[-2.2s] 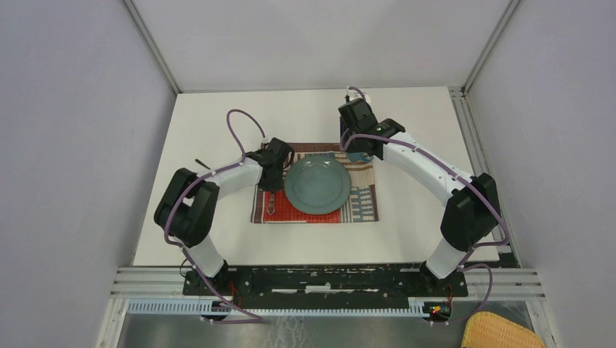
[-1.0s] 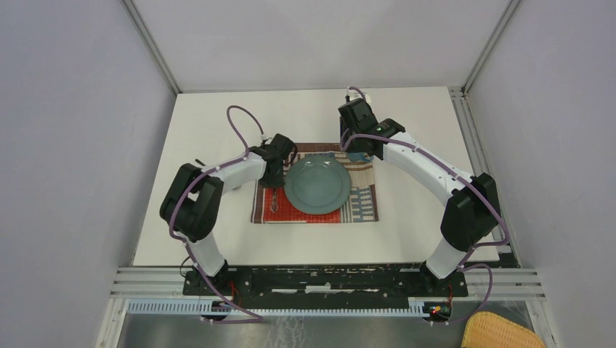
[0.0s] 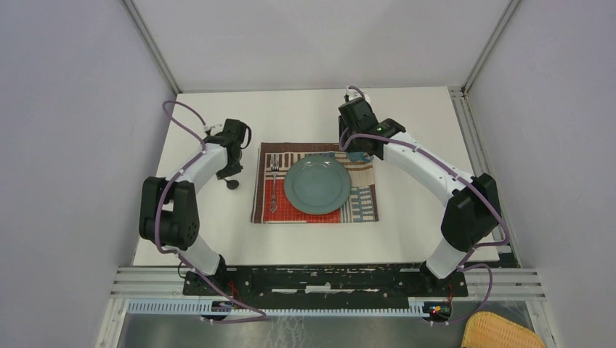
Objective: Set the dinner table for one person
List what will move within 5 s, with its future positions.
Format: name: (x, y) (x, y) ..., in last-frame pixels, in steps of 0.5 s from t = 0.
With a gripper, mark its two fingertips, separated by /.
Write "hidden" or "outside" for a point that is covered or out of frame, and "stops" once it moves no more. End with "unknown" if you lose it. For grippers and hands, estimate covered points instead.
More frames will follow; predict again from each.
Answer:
black spoon: (218, 175) (218, 175) (218, 175) (218, 175) (218, 175) (218, 175) (218, 174) (219, 170) (224, 163) (235, 162) (253, 170)
robot's left gripper: (221, 177)/(228, 174) (216, 184)/(222, 181) (216, 180)/(221, 177) (217, 176)/(222, 174) (217, 179)/(221, 177) (218, 177)/(221, 175) (220, 175)/(220, 175) (220, 175)/(220, 175) (224, 170)/(224, 170) (236, 162)/(236, 162) (253, 171)/(253, 171)

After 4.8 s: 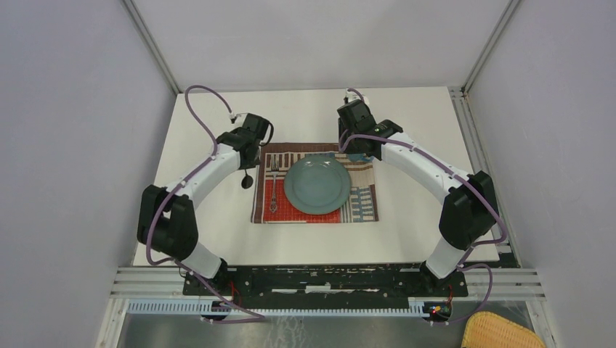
black spoon: (244, 162) (263, 179) (281, 194) (300, 209) (321, 215) (342, 216) (354, 219) (354, 218) (351, 216) stops
robot's left gripper: (244, 164)/(244, 164) (260, 178)/(260, 178) (278, 194)/(278, 194) (295, 205)/(295, 205) (322, 214)/(322, 214) (348, 218)/(348, 218) (355, 221)/(355, 221) (356, 222)/(356, 223) (349, 211)/(352, 215) (351, 201)/(356, 207) (302, 148)/(310, 149)
robot's right gripper: (343, 147)/(353, 146) (356, 139)/(367, 139) (367, 134)/(378, 134) (377, 128)/(388, 129) (387, 128)/(398, 129) (396, 129)/(408, 131) (400, 129)/(412, 131) (400, 131)/(411, 133) (398, 133)/(409, 135) (397, 133)/(408, 135) (391, 142)/(402, 143)

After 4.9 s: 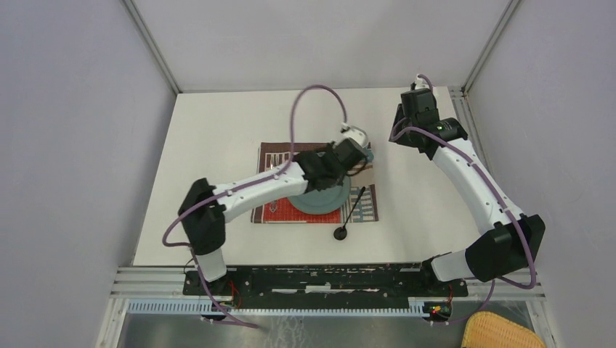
robot's left gripper: (330, 168)/(337, 171) (283, 148)/(290, 148) (268, 146)/(275, 145) stops
robot's right gripper: (394, 136)/(405, 138) (369, 166)/(380, 165) (368, 196)/(378, 194) (349, 217)/(357, 213) (351, 233)/(357, 229) (348, 239)/(351, 237) (349, 239)/(349, 239) (347, 213)/(347, 213) (355, 200)/(355, 200) (353, 193)/(353, 193) (357, 189)/(357, 189)

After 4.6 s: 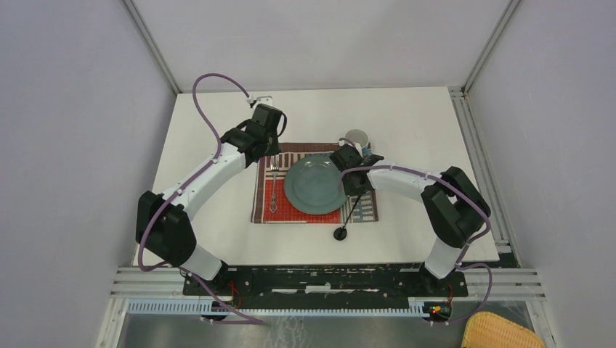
robot's left gripper: (267, 147)/(273, 146) (266, 148)/(272, 147) (270, 149)/(274, 149) (301, 183)/(305, 184) (307, 212)/(310, 213) (305, 207)/(308, 208) (305, 204)/(308, 205) (305, 201)/(308, 202) (303, 199)/(307, 200) stops
robot's right gripper: (354, 192)/(354, 192) (358, 189)/(358, 189) (358, 191)/(358, 191) (358, 191)/(358, 191) (359, 192)/(359, 192) (370, 204)/(370, 204) (379, 217)/(379, 217) (381, 214)/(381, 214) (376, 207)/(376, 207) (373, 197)/(373, 197) (370, 205)/(370, 205)

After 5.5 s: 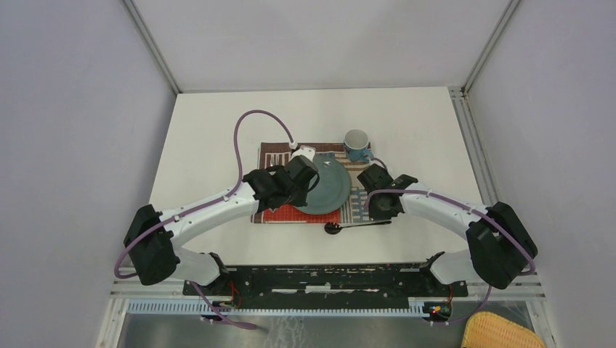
robot's left gripper: (300, 195)/(303, 196) (299, 193)/(302, 194) (296, 190)/(299, 191) (295, 190)/(298, 191) (295, 190)/(299, 191) (294, 190)/(297, 191) (293, 190)/(297, 191) (294, 190)/(298, 190) (286, 183)/(291, 184) (253, 172)/(262, 169) (247, 171)/(256, 167)
robot's right gripper: (375, 219)/(375, 219) (376, 225)/(376, 225) (383, 225)/(383, 225) (383, 219)/(383, 219) (381, 214)/(381, 214) (380, 218)/(380, 218) (381, 227)/(381, 227) (381, 241)/(381, 241) (366, 219)/(369, 218) (359, 223)/(363, 221) (353, 229)/(358, 226)

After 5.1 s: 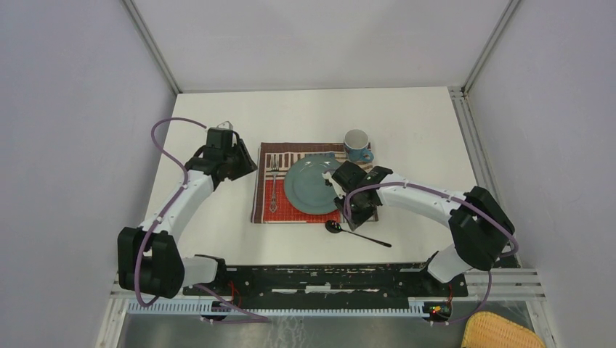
black spoon: (356, 235) (356, 235) (356, 235) (356, 235) (356, 235) (355, 236) (354, 238) (354, 235) (355, 221) (358, 204) (360, 197)
robot's right gripper: (351, 229)/(356, 226) (350, 235)/(354, 231) (349, 237)/(353, 233) (349, 238)/(353, 234) (349, 236)/(354, 232) (350, 234)/(352, 233) (349, 236)/(349, 236) (350, 231)/(350, 231) (350, 215)/(350, 215) (357, 196)/(357, 196) (361, 187)/(361, 187)

